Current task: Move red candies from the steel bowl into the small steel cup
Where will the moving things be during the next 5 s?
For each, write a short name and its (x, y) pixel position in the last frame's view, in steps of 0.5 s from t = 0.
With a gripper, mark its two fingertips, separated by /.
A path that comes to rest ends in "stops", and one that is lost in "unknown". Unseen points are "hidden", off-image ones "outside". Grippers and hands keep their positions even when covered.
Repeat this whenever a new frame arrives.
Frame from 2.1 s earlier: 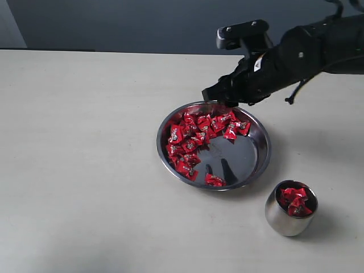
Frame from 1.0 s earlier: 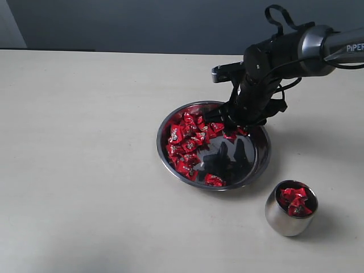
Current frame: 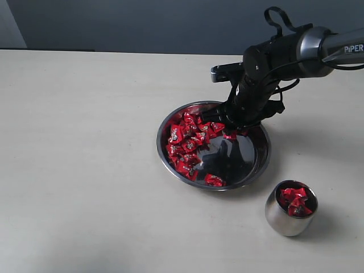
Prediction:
red wrapped candy: (230, 133) (230, 133) (230, 133) (230, 133) (230, 133) (232, 130) (237, 124) (264, 145) (280, 169) (291, 192) (293, 198)
robot's right gripper: (226, 133)/(238, 131) (226, 134)/(238, 132) (225, 135)/(237, 134) (226, 139)/(238, 137) (224, 139)/(235, 138) (229, 138)/(229, 138) (234, 121)/(234, 121) (265, 151)/(265, 151) (303, 180)/(303, 180) (298, 198)/(298, 198) (294, 203)/(294, 203)

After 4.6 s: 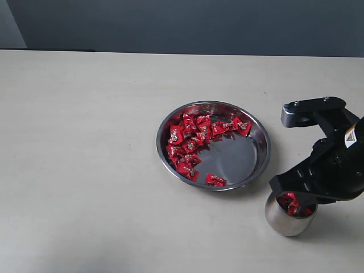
robot's right gripper: (297, 200)/(297, 200) (294, 203)/(294, 203) (296, 207)/(296, 207) (296, 207)/(296, 207) (293, 210)/(306, 207) (298, 204)/(312, 200) (328, 100)/(328, 100) outside outside outside outside

